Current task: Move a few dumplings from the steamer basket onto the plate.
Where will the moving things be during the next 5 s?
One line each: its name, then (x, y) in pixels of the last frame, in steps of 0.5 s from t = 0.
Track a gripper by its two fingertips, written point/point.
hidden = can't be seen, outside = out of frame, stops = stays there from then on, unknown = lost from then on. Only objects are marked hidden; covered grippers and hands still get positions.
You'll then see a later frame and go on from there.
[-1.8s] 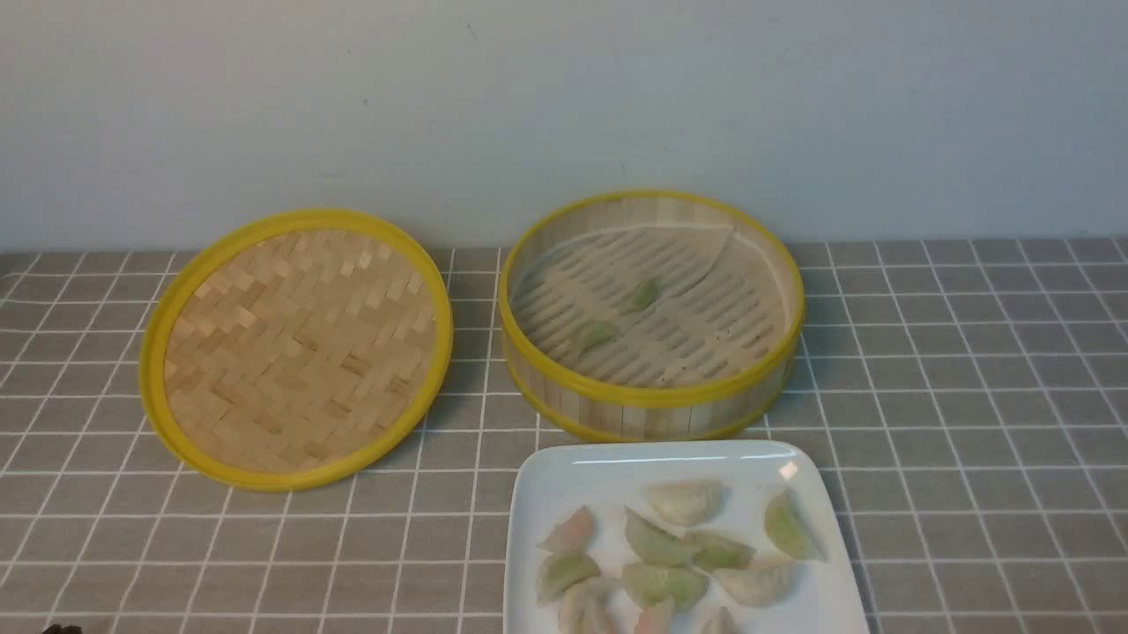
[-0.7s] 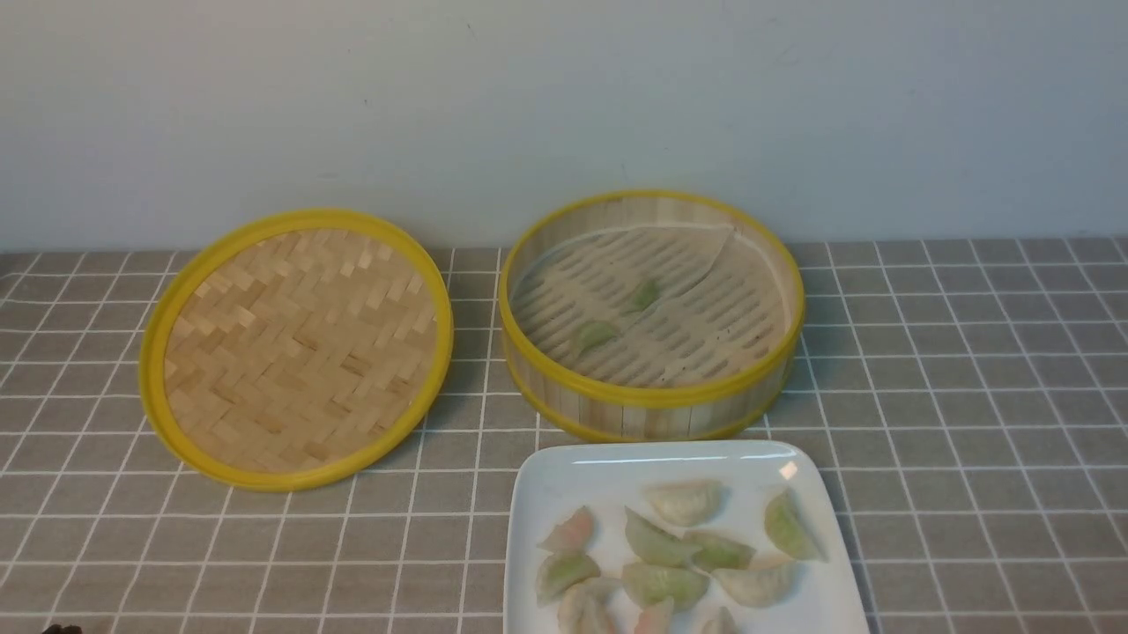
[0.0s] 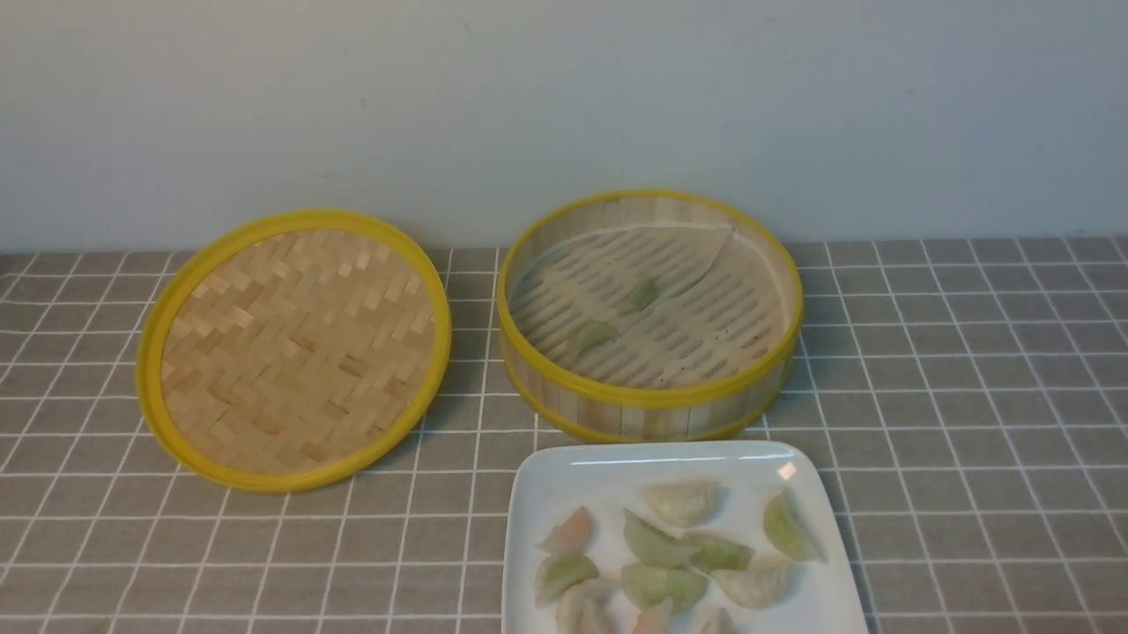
green dumpling: (596, 335) (596, 335) (596, 335) (596, 335) (596, 335) (596, 335) hidden (622, 224) (634, 349) (649, 516) (643, 514)
robot's left gripper: outside (77, 307)/(77, 307) (439, 279)/(439, 279) (578, 296)/(596, 308) (543, 303)/(596, 342) (577, 302)/(615, 327) (580, 331)/(595, 341) (585, 186)/(605, 197) (651, 407)/(673, 419) (639, 452)/(687, 485) (632, 242)/(685, 259)

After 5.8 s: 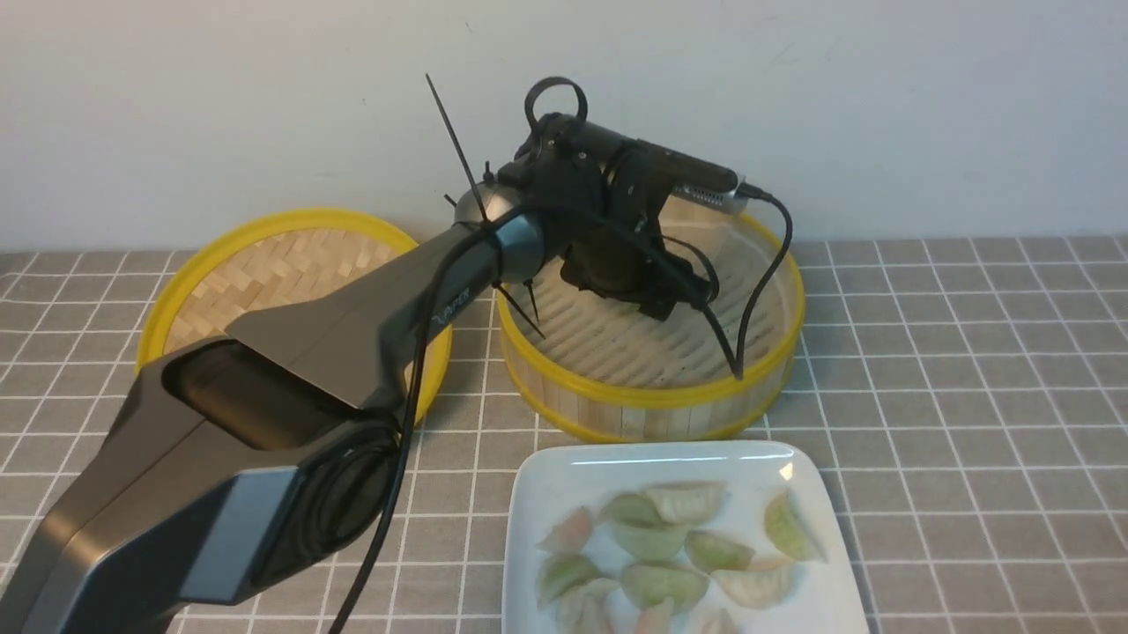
robot's left gripper: (618, 289)/(664, 307) (642, 306)/(653, 311) (627, 246)/(639, 252) (629, 264)/(641, 269) (612, 565)/(625, 576) (609, 522)/(663, 566) (630, 301)/(630, 301) (564, 168)/(564, 168) (362, 323)/(362, 323) outside outside

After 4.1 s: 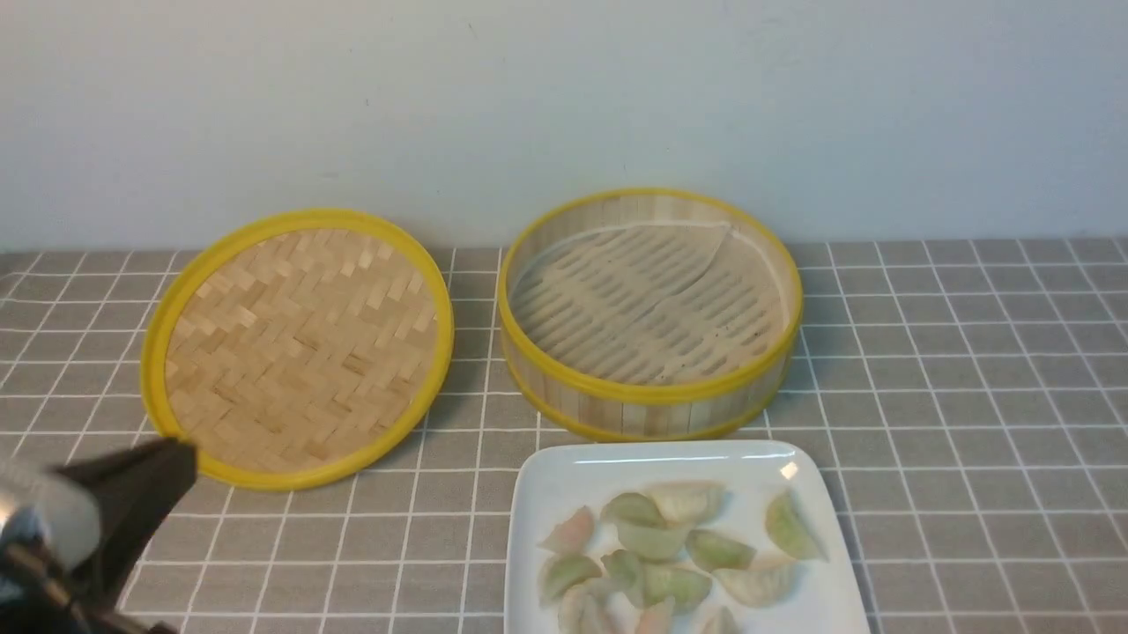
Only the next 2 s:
robot's left gripper: (212, 448)/(212, 448) outside stops

